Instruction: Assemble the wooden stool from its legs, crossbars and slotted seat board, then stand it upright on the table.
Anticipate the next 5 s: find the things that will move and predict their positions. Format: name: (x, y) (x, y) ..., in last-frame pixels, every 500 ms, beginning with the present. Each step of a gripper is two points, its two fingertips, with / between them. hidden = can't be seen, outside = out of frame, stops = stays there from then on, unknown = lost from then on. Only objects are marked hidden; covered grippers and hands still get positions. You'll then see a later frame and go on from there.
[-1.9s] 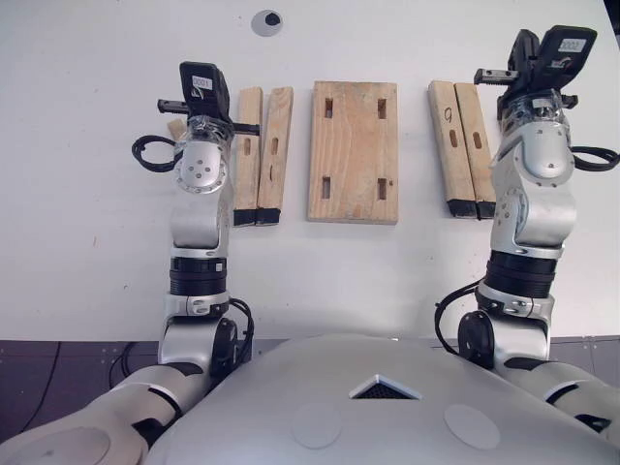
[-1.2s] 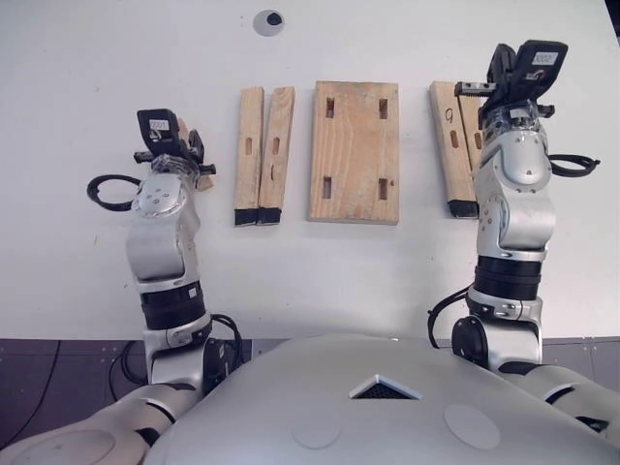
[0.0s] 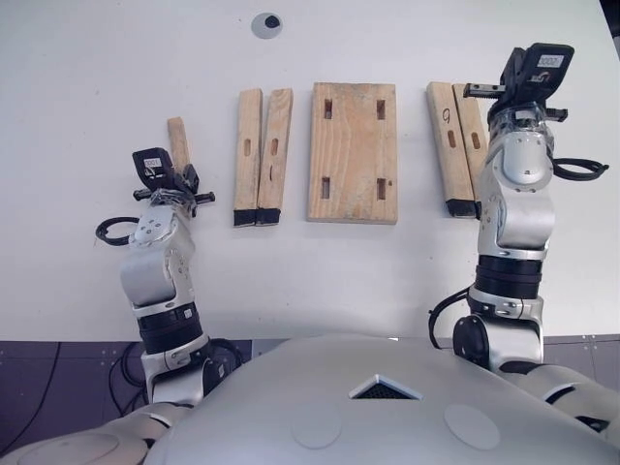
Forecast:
plain wooden crossbar: (181, 155) (318, 7) (345, 23) (474, 55) (558, 102) (528, 106) (519, 103) (515, 110) (507, 114) (501, 115) hidden
wooden crossbar with black tape: hidden hidden hidden hidden (514, 147) (514, 147) (514, 147) (514, 147) (521, 150) (526, 152) (526, 152)
wooden leg with black tip: (478, 150) (478, 150) (478, 150) (478, 150) (478, 150) (478, 150) (480, 147) (483, 148) (483, 150) (485, 115) (480, 36)
left gripper: (172, 167)/(190, 165) (310, 0)/(341, 0) (329, 21)/(354, 37) (318, 33)/(344, 56) (273, 44)/(299, 59) (262, 50)/(285, 60) (264, 51)/(287, 62) (264, 52)/(288, 62) (256, 50)/(280, 56) (252, 40)/(280, 42) (260, 21)/(295, 18)
right gripper: (517, 48)/(529, 52) (383, 0)/(407, 0) (382, 0)/(405, 0) (500, 30)/(512, 28) (583, 77)/(595, 77) (549, 77)/(566, 81) (533, 75)/(554, 83) (525, 85)/(545, 93) (490, 138)/(517, 137) (466, 136)/(501, 127) (463, 58)/(500, 39)

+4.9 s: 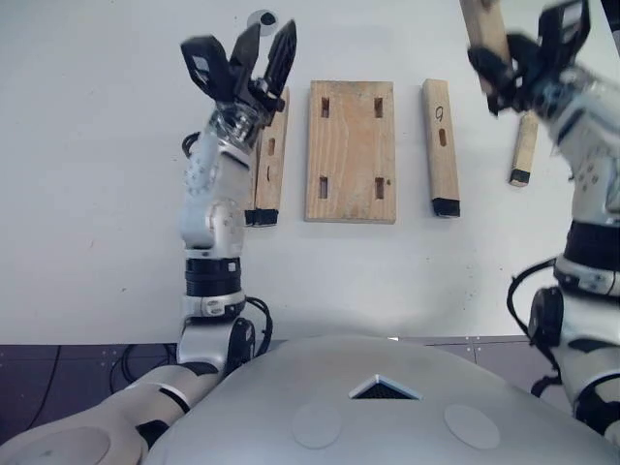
slotted wooden seat board: (354, 152) (354, 152) (354, 152) (354, 152) (354, 152) (355, 152) (356, 152) (354, 150) (358, 143) (361, 137) (361, 132)
plain wooden crossbar: hidden hidden (421, 4) hidden (346, 87) (355, 102) (374, 132) (376, 147) (379, 138) (382, 129) (382, 123)
wooden leg with black tip: (488, 34) (423, 52) (359, 55) (302, 45) (275, 100) (281, 106) (302, 122) (305, 140) (308, 130) (312, 118) (311, 109)
left gripper: (258, 22)/(293, 19) (278, 9)/(311, 8) (293, 0)/(325, 0) outside (285, 26)/(298, 44) (301, 42)/(311, 69) (337, 76)/(345, 116) (340, 105)/(348, 146) (343, 99)/(348, 139) (305, 97)/(318, 125) (240, 103)/(270, 113)
right gripper: (469, 52)/(508, 37) (426, 91)/(452, 55) (393, 132)/(407, 86) (419, 123)/(431, 98) (501, 10)/(521, 6) (490, 11)/(509, 7) (491, 17)/(509, 13) (496, 27)/(513, 24) (491, 35)/(509, 31) (501, 34)/(520, 32) (521, 30)/(539, 30)

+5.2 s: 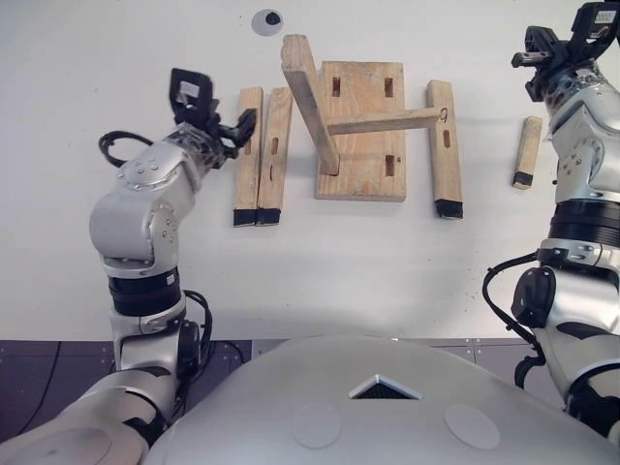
wooden leg with black tip: (311, 107) (311, 107) (312, 105) (313, 105) (312, 105) (304, 104) (298, 104) stops
wooden leg with black tip: (274, 156) (284, 158) (274, 163) hidden (346, 4) (341, 3) (325, 0) (494, 36) (487, 79) (479, 101) (463, 104)
wooden leg with black tip: (248, 156) (234, 158) (216, 163) stops
left gripper: (219, 105)/(254, 109) (265, 161)/(301, 167) (256, 171)/(281, 178) outside (339, 0)/(366, 0) (345, 0)/(374, 0) outside outside outside (244, 0)/(271, 0) (271, 0)/(295, 0)
right gripper: (528, 28)/(545, 29) (529, 28)/(546, 29) (531, 26)/(548, 28) outside outside outside outside outside (511, 0)/(523, 0) (491, 50)/(494, 31) (455, 90)/(458, 55)

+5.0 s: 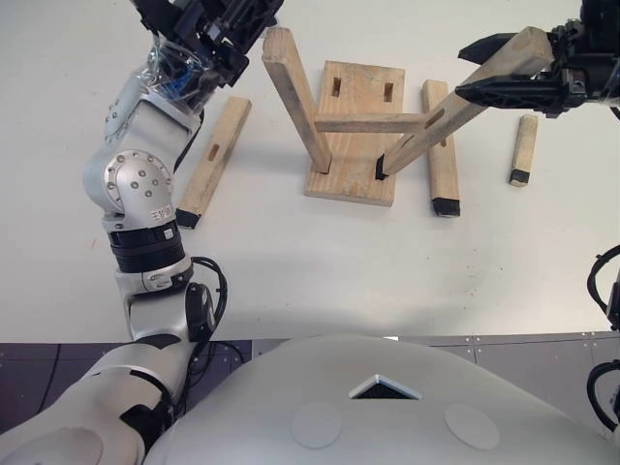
slotted wooden seat board: (357, 134) (354, 129) (362, 118) (346, 115) (339, 111) (337, 105) (328, 103) (328, 121) (347, 142) (348, 137) (345, 133)
plain wooden crossbar: (370, 123) (370, 120) (376, 101) (354, 95) (341, 91) (332, 87) (312, 74) (292, 59) (307, 49) (337, 23) (346, 14)
wooden leg with black tip: (296, 101) (297, 100) (305, 78) (281, 79) (270, 71) (263, 60) (258, 46) (281, 33) (333, 31) (374, 33) (389, 29)
wooden leg with black tip: (463, 104) (446, 104) (444, 92) (417, 85) (405, 81) (398, 77) (370, 75) (302, 77) (265, 67) (290, 39) (299, 32)
left gripper: (271, 0)/(295, 0) (294, 0)/(318, 0) outside outside outside outside outside (211, 15)/(219, 19) (217, 55)/(224, 59) (283, 120)/(288, 125) (261, 105)/(267, 108)
right gripper: (455, 90)/(458, 55) (425, 106)/(427, 66) (427, 96)/(431, 61) (398, 91)/(403, 55) outside outside outside (361, 57)/(367, 52) (382, 83)/(387, 77) (391, 127)/(394, 121) (471, 72)/(493, 58)

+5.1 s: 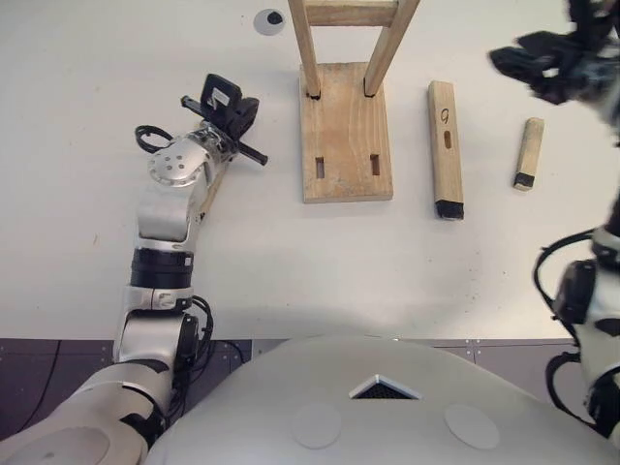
wooden crossbar with black tape: (526, 152) (527, 152) (532, 95) (491, 7) (378, 5) (264, 3) (200, 59) (182, 114) (189, 103) (190, 75) (170, 76)
wooden leg with black tip: (213, 161) (213, 161) (213, 161) hidden hidden (213, 161) (213, 161) (213, 155) (214, 139) (212, 120) (195, 115)
left gripper: (252, 98)/(259, 101) (239, 94)/(245, 96) (253, 55)/(272, 56) (273, 0)/(310, 0) outside outside outside (155, 78)/(169, 77) (171, 81)/(185, 83) (195, 105)/(216, 108) (176, 137)/(202, 144)
right gripper: (490, 56)/(517, 40) (514, 141)/(544, 132) (519, 115)/(545, 106) (509, 31)/(538, 16) (468, 35)/(496, 16) (427, 40)/(454, 16) outside outside outside outside outside

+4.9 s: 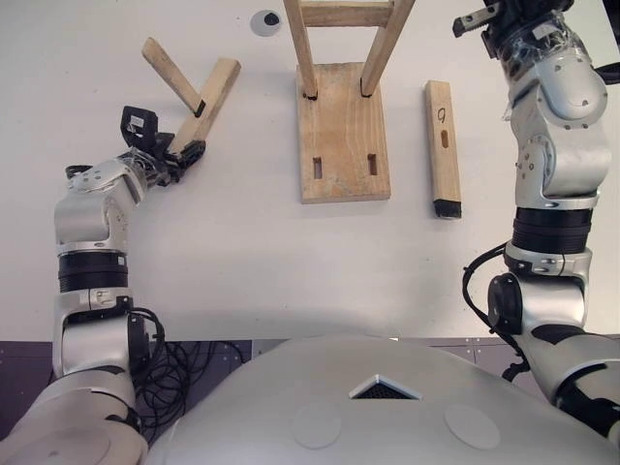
wooden crossbar with black tape: (173, 78) (157, 69) hidden hidden hidden hidden hidden (385, 41) (376, 59) (370, 78) (374, 82)
wooden leg with black tip: (198, 117) (187, 108) hidden hidden hidden hidden (418, 8) (450, 68) (449, 72) (449, 79) (452, 77)
left gripper: (178, 136)/(204, 143) (166, 142)/(194, 146) outside outside (409, 0)/(428, 0) (396, 3)/(417, 7) (334, 12)/(366, 27) (304, 21)/(341, 35) (312, 67)/(346, 82) (290, 143)/(320, 170) (293, 140)/(324, 165)
right gripper: outside outside outside outside outside outside outside (482, 27)/(483, 4) (462, 50)/(466, 23) (458, 69)/(458, 36) (462, 66)/(461, 32)

